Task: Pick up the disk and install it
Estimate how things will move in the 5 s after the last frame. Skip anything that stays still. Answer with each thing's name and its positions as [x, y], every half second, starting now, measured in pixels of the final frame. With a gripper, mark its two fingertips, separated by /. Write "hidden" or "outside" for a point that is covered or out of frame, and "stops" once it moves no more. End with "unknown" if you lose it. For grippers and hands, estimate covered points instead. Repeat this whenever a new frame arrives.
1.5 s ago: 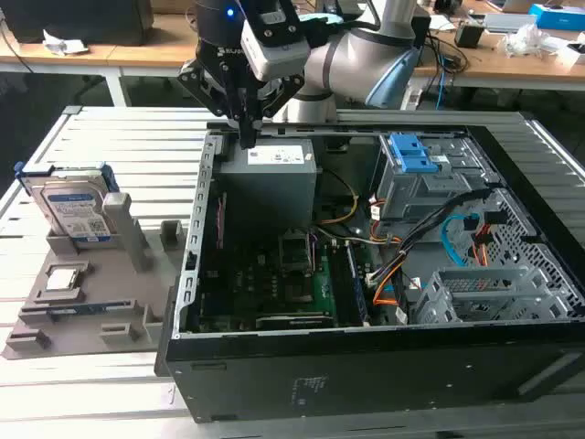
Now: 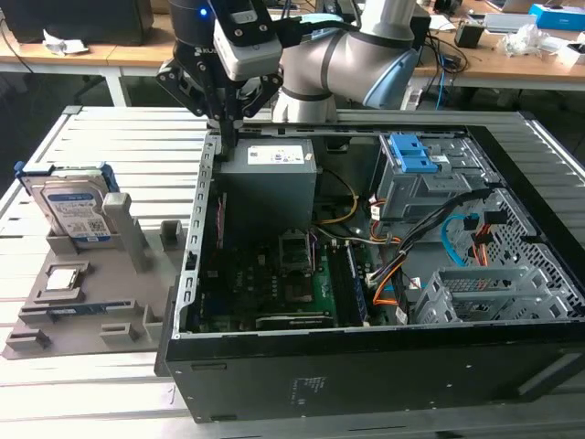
gripper: [234, 157]/[234, 157] [229, 158]/[229, 158] [225, 158]/[224, 158] [220, 158]/[220, 158] [214, 159]/[214, 159] [207, 159]/[207, 159] [201, 160]/[201, 160] [192, 160]/[191, 160] [181, 161]/[181, 161] [172, 162]/[172, 162] [158, 163]/[158, 163]

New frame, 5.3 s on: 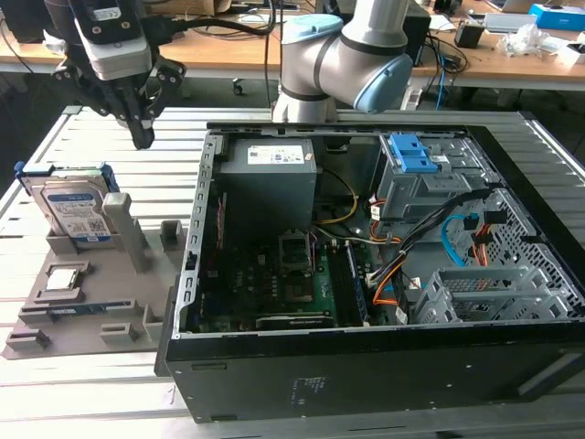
gripper: [151, 163]/[150, 163] [138, 164]/[138, 164] [123, 165]/[122, 165] [112, 166]/[111, 166] [100, 167]/[100, 167] [88, 168]/[87, 168] [77, 169]/[76, 169] [61, 170]/[61, 170] [50, 171]/[50, 171] [36, 172]/[36, 172] [22, 173]/[21, 173]

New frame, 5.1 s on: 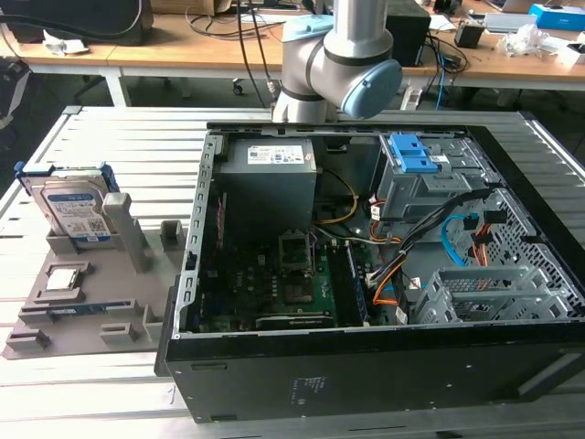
gripper: [19, 173]/[19, 173] [8, 174]/[7, 174] [3, 174]/[3, 174] [3, 174]/[2, 174] [3, 174]/[2, 174] [2, 174]/[1, 174] stops

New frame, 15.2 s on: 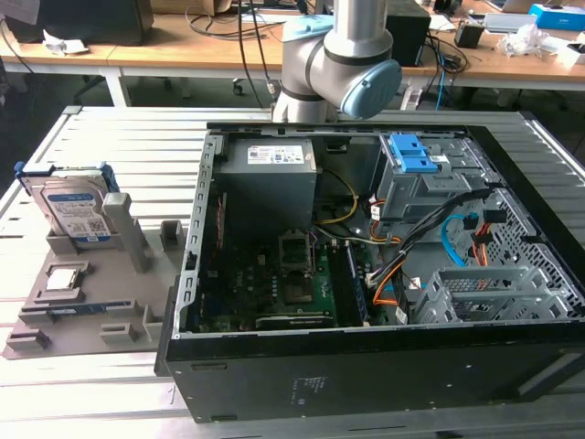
gripper: [8, 159]/outside [21, 156]/[4, 184] [26, 158]/[11, 187] [31, 164]/[16, 192] [41, 172]/[27, 201] [50, 175]/[37, 202] [56, 179]/[43, 206] [63, 187]/[52, 214] [67, 195]/[59, 222] [70, 201]/[63, 228] [73, 201]/[66, 228]

